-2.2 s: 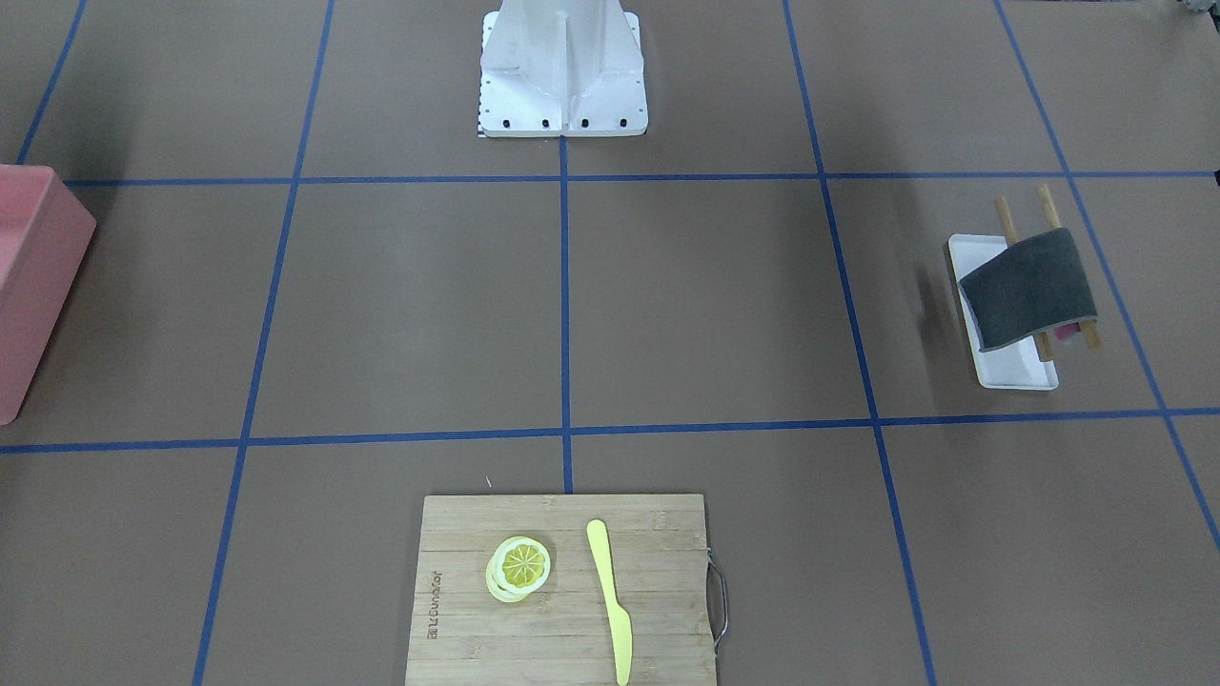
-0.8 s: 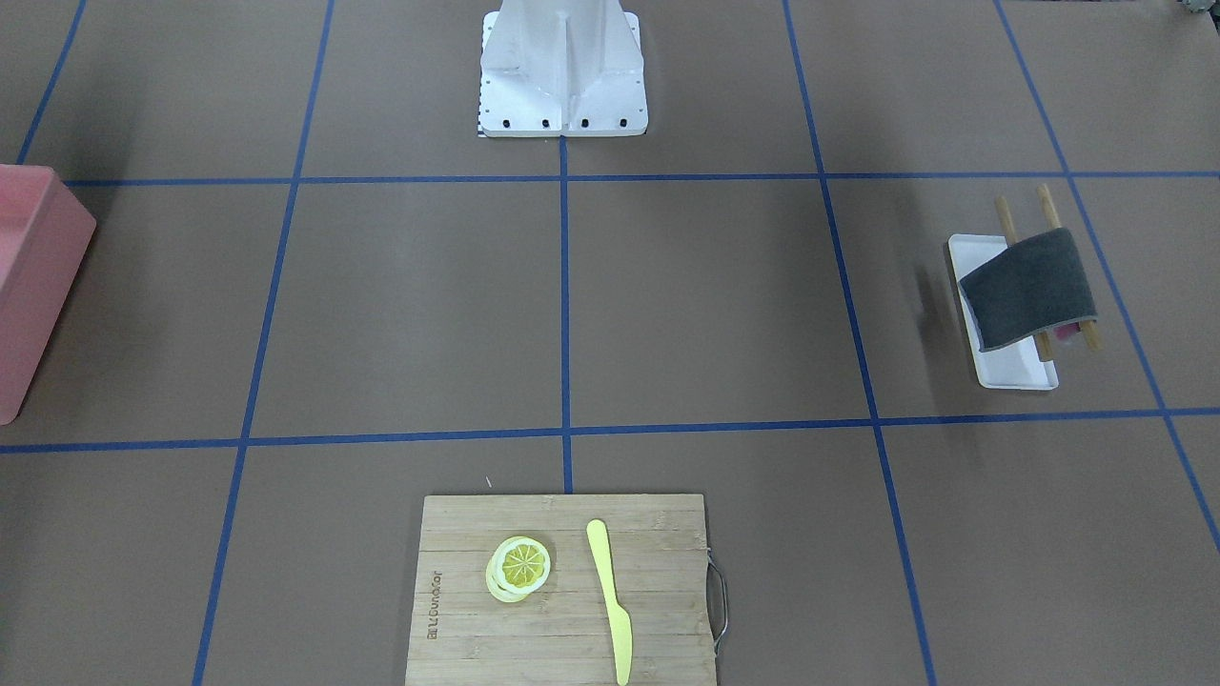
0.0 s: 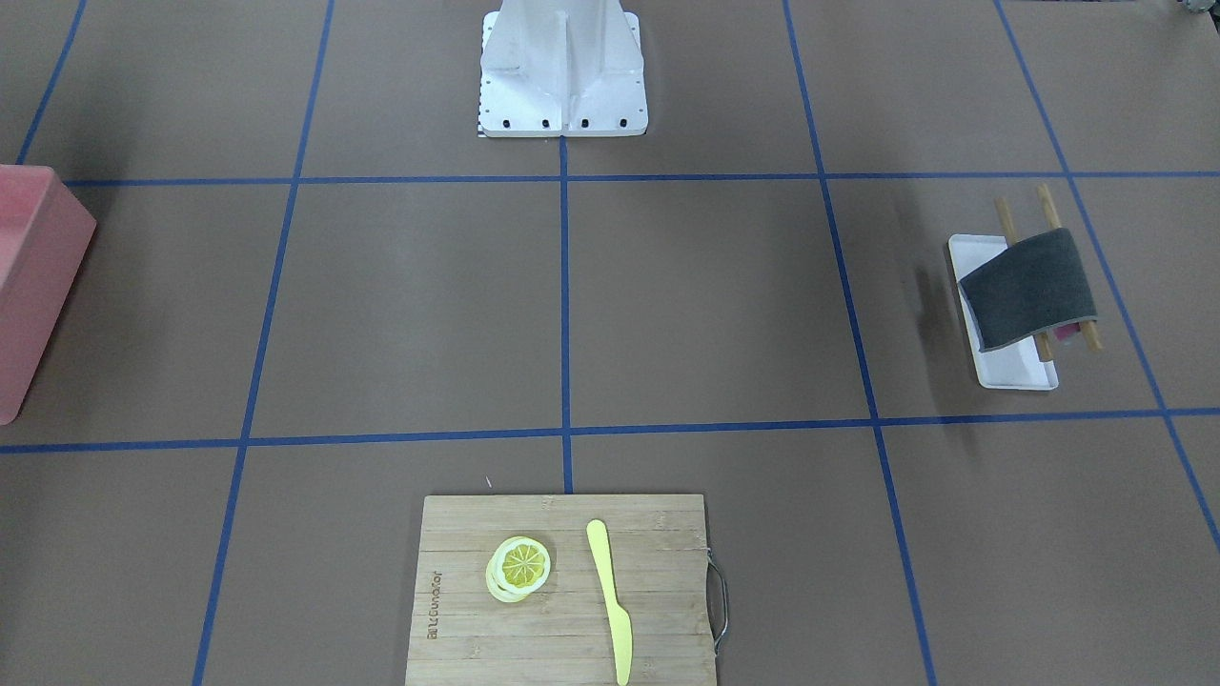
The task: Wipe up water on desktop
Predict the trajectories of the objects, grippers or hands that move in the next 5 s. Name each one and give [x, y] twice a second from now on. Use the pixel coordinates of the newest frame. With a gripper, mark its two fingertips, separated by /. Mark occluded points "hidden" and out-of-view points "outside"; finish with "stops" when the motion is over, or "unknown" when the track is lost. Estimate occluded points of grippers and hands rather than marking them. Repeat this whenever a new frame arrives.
dark grey cloth with pink underside: [1029, 290] [1029, 290] [1029, 290] [1029, 290] [1030, 289] [1031, 287] [1031, 286] [1042, 291] [1028, 310] [1009, 333] [870, 325]
right gripper: outside outside outside [1069, 278]/[1125, 293] [1070, 278]/[1114, 291] [1072, 277]/[1099, 286] [1073, 276]/[1084, 282] [1083, 275]/[1092, 282] [1072, 287]/[1081, 295] [1056, 303]/[1065, 311] [908, 295]/[918, 303]

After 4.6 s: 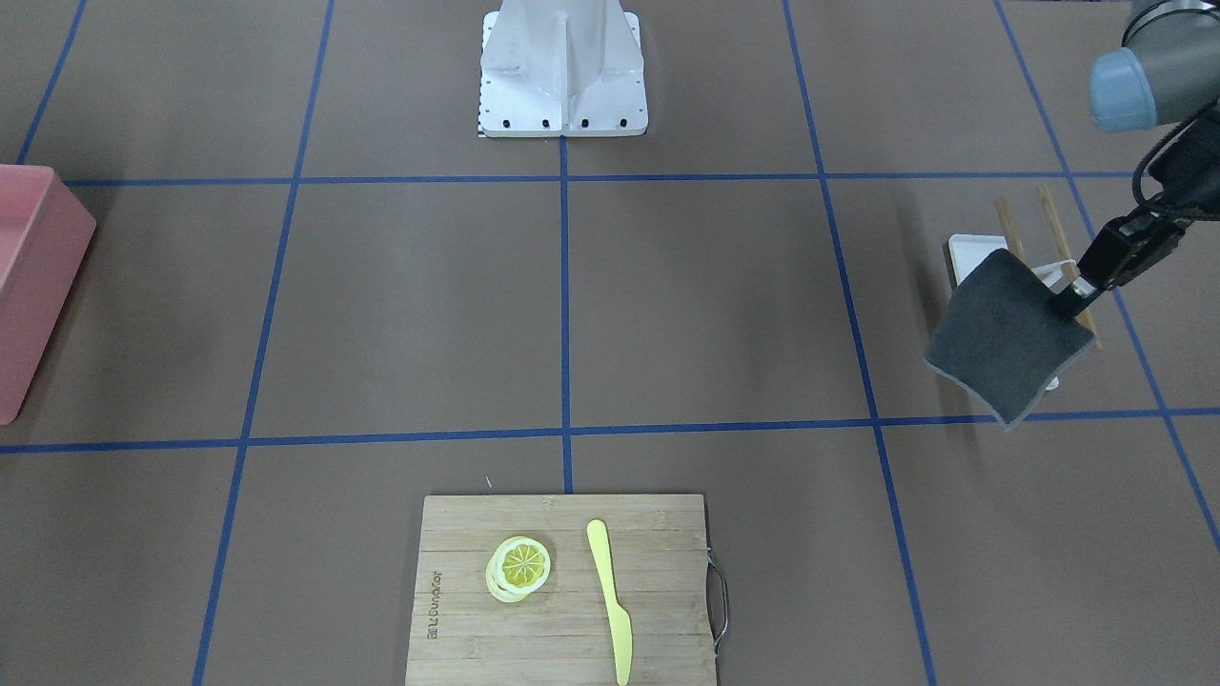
dark grey cloth with pink underside: [1006, 335] [854, 324] [702, 312] [609, 289] [571, 255] [533, 221] [512, 204] [512, 203] [511, 202] [484, 220] [425, 261]
left gripper: outside outside [349, 274]/[427, 225] [366, 271]/[438, 220] [399, 264]/[459, 212] [433, 257]/[481, 203] [453, 251]/[489, 202] [458, 246]/[484, 211] [464, 241]/[479, 220] [438, 247]/[448, 235] [373, 267]/[383, 259]
right gripper: [1054, 305]/[1064, 313] [891, 294]/[901, 302] [729, 283]/[738, 291] [628, 258]/[637, 266] [585, 219]/[595, 227] [542, 180]/[552, 188] [523, 163]/[533, 170] [530, 168]/[540, 176] [536, 174]/[547, 182] [579, 190]/[604, 198] [668, 218]/[723, 229]

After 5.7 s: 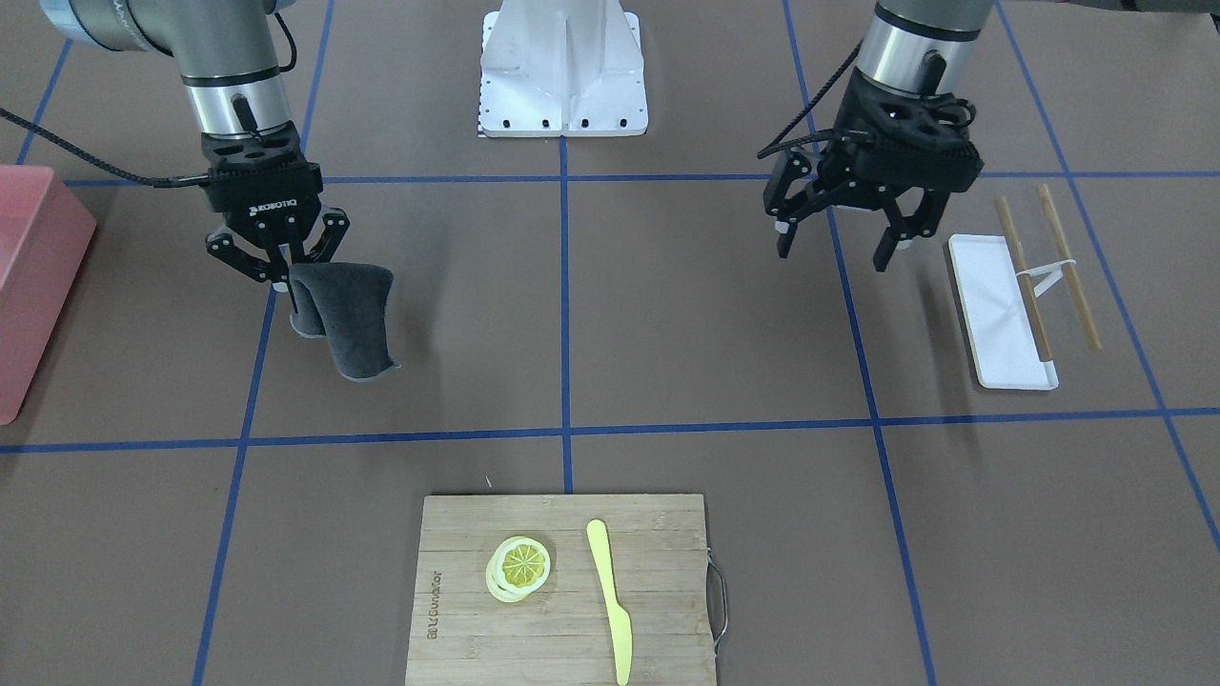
dark grey cloth with pink underside: [347, 314] [302, 321] [256, 327] [275, 324] [359, 314] [472, 308] [527, 312] [414, 315] [288, 313] [379, 316] [471, 320]
left gripper: [288, 293]/[299, 290] [242, 293]/[254, 290] [197, 293]/[209, 290] [228, 287]/[240, 284] [336, 275]/[347, 274] [474, 265]/[485, 268] [526, 273]/[538, 277] [374, 282]/[385, 284] [217, 280]/[229, 280] [337, 272]/[349, 273] [457, 263]/[468, 266]

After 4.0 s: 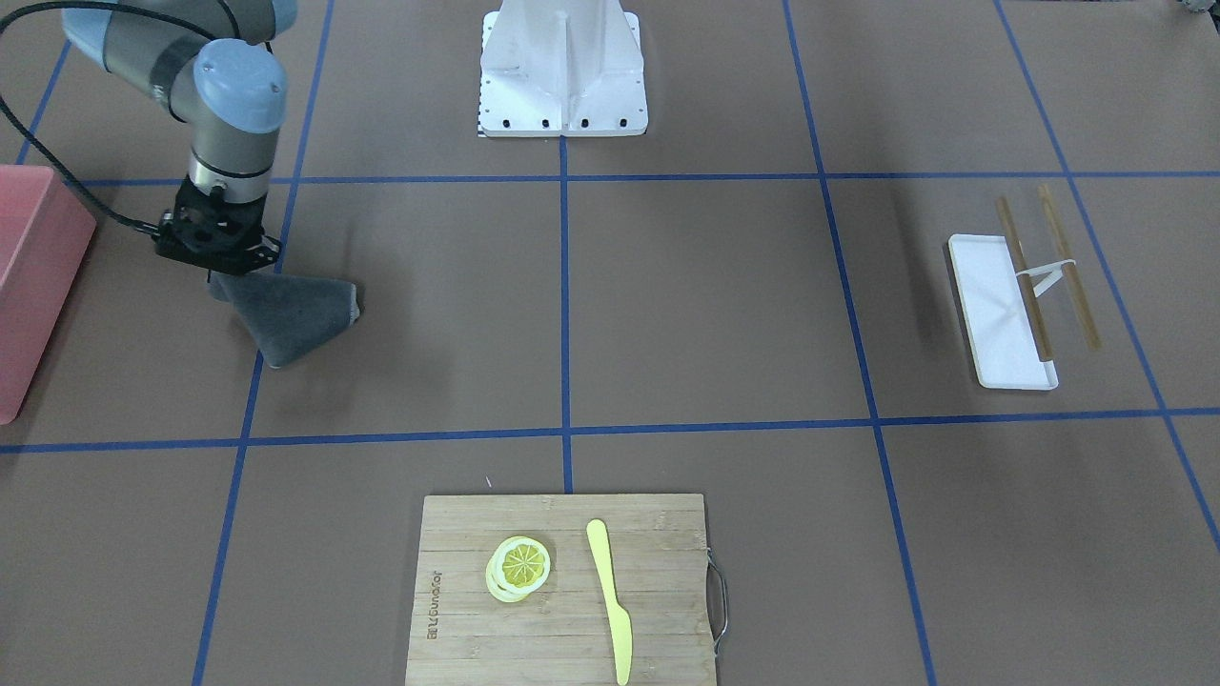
dark grey cloth with pink underside: [288, 313] [379, 316] [471, 320] [482, 309] [419, 284] [359, 259] [371, 262] [383, 264] hidden hidden hidden
left gripper: [217, 280]/[229, 280] [337, 272]/[349, 273] [457, 263]/[468, 266] [471, 249]/[482, 253] [385, 230]/[397, 234] [303, 211]/[315, 215] [317, 210]/[329, 214] [330, 208]/[343, 212] outside outside outside

